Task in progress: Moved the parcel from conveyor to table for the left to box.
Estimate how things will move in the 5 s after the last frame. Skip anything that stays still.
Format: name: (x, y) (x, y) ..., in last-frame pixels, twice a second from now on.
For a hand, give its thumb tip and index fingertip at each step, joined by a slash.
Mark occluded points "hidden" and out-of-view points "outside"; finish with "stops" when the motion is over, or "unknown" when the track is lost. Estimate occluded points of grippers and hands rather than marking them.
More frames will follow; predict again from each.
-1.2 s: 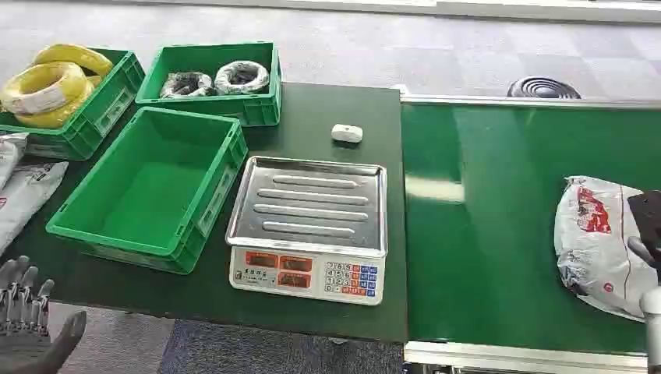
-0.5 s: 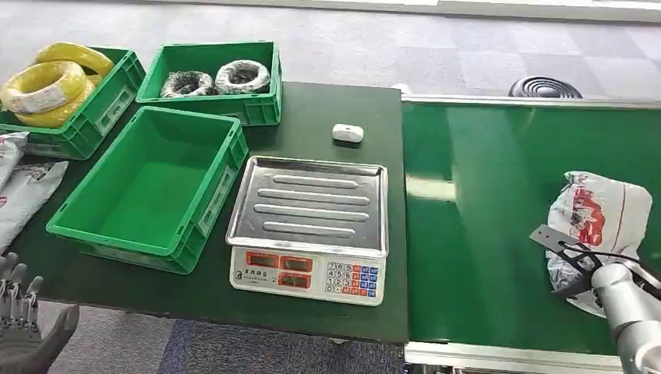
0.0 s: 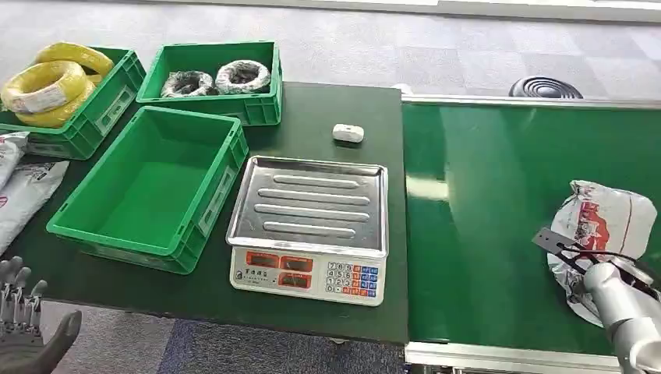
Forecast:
white plastic parcel with red print: (602, 248) (625, 216) (485, 174) (411, 176) (365, 190) (319, 204) (320, 208) (332, 210) stops
left robot hand: (77, 312)/(43, 282) (63, 317)/(27, 289) (77, 311)/(40, 276) (90, 300)/(46, 264) (101, 290)/(48, 252) (112, 279)/(49, 241) (184, 267)/(136, 214) (271, 254)/(245, 183) (319, 234)/(303, 153) (328, 228)/(317, 166) (330, 226)/(323, 190)
right robot hand: (568, 289)/(603, 254) (590, 223)/(634, 206) (487, 178)/(505, 141) (414, 186)/(421, 139) (357, 205)/(359, 152) (301, 223)/(297, 166) (341, 238)/(342, 174) (405, 252)/(412, 181) (420, 255)/(455, 187) (411, 262)/(449, 193) (399, 271)/(433, 200)

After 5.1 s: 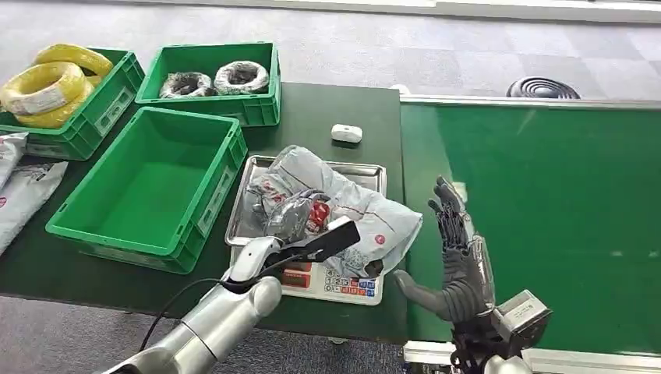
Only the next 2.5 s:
white plastic parcel with red print: (333, 212) (258, 189) (184, 166) (150, 167) (165, 189) (165, 190)
left robot hand: (330, 225)/(324, 195) (248, 197)/(235, 172) (165, 170)/(145, 148) (125, 159)/(87, 130) (124, 155)/(55, 114) (101, 137)/(18, 98)
right robot hand: (397, 273)/(430, 201) (402, 275)/(438, 207) (408, 278)/(446, 213) (411, 279)/(451, 218) (413, 283)/(453, 224) (415, 287)/(456, 230)

